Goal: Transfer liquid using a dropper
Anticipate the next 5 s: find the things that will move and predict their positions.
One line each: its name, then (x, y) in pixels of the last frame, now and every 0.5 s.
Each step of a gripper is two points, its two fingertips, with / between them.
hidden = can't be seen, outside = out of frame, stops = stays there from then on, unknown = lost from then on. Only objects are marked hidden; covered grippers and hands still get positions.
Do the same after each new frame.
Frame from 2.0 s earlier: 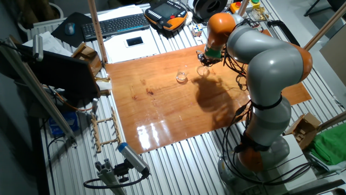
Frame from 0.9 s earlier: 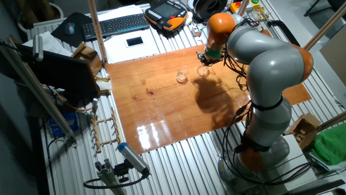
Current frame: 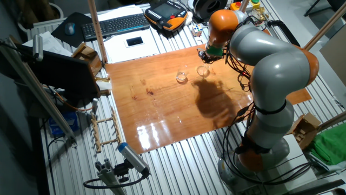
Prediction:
clear plastic dropper: (204, 66) (203, 63) (203, 62) (198, 63) (195, 66) (192, 69) (188, 71) (185, 72) stops
gripper: (206, 62)/(206, 62) (206, 59)/(206, 59) (204, 58)/(205, 58) (199, 60)/(199, 60) (193, 63)/(194, 63) (190, 65)/(191, 65) (188, 67)/(188, 67) (185, 68)/(185, 68) stops

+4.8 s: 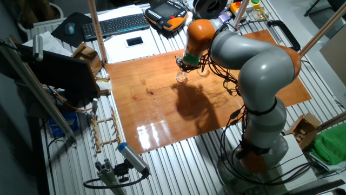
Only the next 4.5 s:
gripper: (183, 70)/(184, 70) (183, 70)/(184, 71) (183, 71)/(183, 71) (183, 71)/(183, 71) (182, 71)/(184, 72) (181, 71)/(184, 72) (181, 71)/(185, 72) (183, 70)/(188, 71) (190, 67)/(194, 68) (197, 66)/(197, 66)

